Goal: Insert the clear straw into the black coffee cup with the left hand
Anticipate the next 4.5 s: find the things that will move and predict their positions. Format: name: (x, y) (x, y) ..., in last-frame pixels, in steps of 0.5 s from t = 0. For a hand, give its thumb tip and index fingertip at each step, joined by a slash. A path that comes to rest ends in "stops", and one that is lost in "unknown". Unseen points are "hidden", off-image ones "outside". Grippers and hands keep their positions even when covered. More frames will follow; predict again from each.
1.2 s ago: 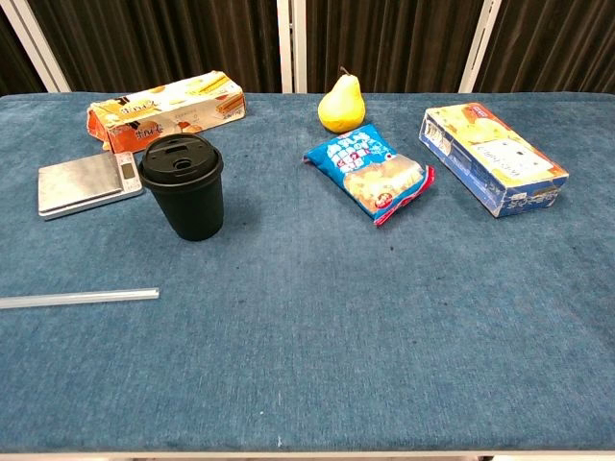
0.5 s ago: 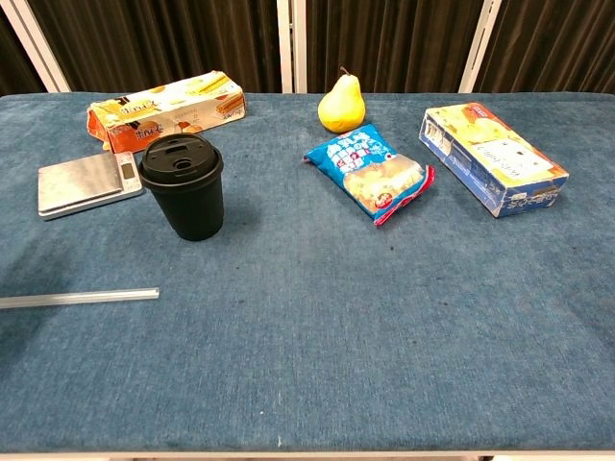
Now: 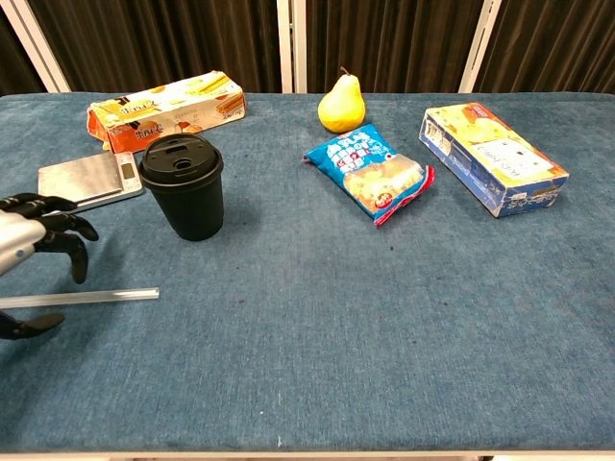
clear plastic straw: (74, 299) (74, 299) (59, 285) (31, 148) (89, 40) (148, 52) (162, 75) (169, 93) (182, 143) (184, 155)
left robot hand: (63, 317)/(80, 281) (83, 307)/(86, 290) (71, 290)/(69, 276) (38, 152)/(31, 133) (88, 24)/(81, 20) (147, 24)/(136, 15) (162, 48)/(151, 37) (165, 68)/(156, 54) (150, 71)/(164, 50) outside

